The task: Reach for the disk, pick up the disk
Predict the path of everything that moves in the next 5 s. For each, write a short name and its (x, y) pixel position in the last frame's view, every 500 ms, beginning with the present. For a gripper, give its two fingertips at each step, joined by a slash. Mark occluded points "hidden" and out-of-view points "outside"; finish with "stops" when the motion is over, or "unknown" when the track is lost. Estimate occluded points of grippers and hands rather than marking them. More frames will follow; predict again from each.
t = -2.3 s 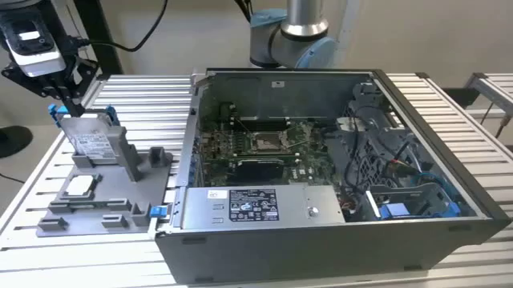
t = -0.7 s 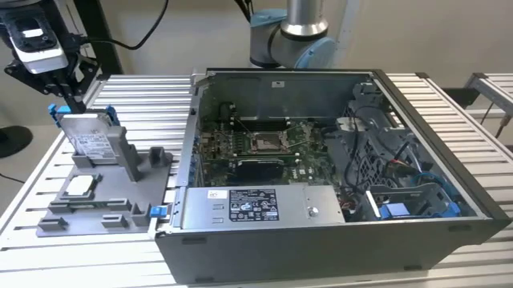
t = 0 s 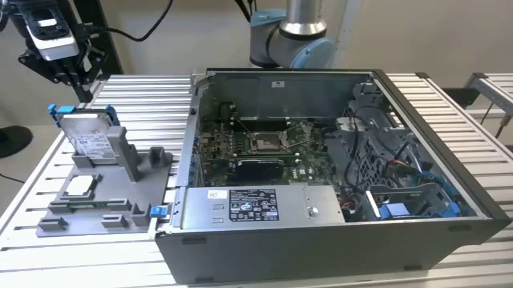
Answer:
gripper: (103, 103)/(103, 103) (104, 96)/(104, 96) (103, 93)/(103, 93) (103, 93)/(103, 93) (100, 94)/(100, 94) (92, 97)/(92, 97) (85, 104)/(85, 104) (79, 107)/(79, 107) (75, 109)/(75, 109) stops

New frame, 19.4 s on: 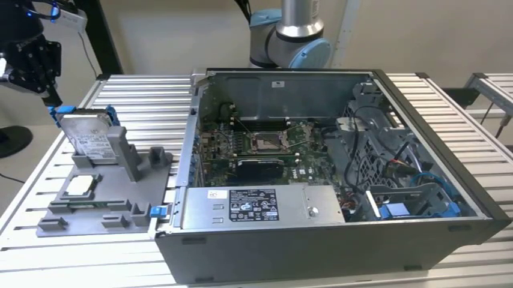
gripper: (68, 112)/(68, 112) (68, 112)/(68, 112) (72, 89)/(57, 126) (72, 89)/(58, 126) (72, 89)/(58, 126) (72, 89)/(58, 126) (72, 87)/(59, 123) (74, 85)/(60, 121) (76, 88)/(63, 123) (78, 91)/(66, 127) (81, 95)/(69, 130)

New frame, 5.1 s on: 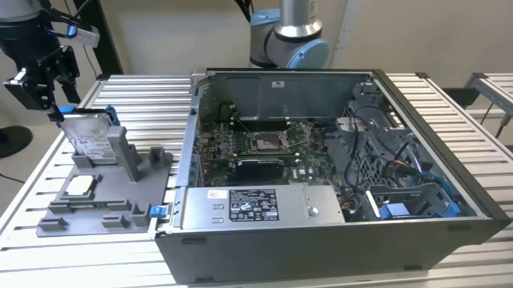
gripper: (81, 95)/(70, 130) (83, 98)/(72, 133) (85, 102)/(75, 136) (87, 105)/(77, 139) (90, 108)/(80, 142) (92, 111)/(83, 145) (94, 114)/(85, 148) (95, 117)/(87, 150) (95, 117)/(87, 151) (95, 117)/(87, 151) (94, 137)/(94, 137)

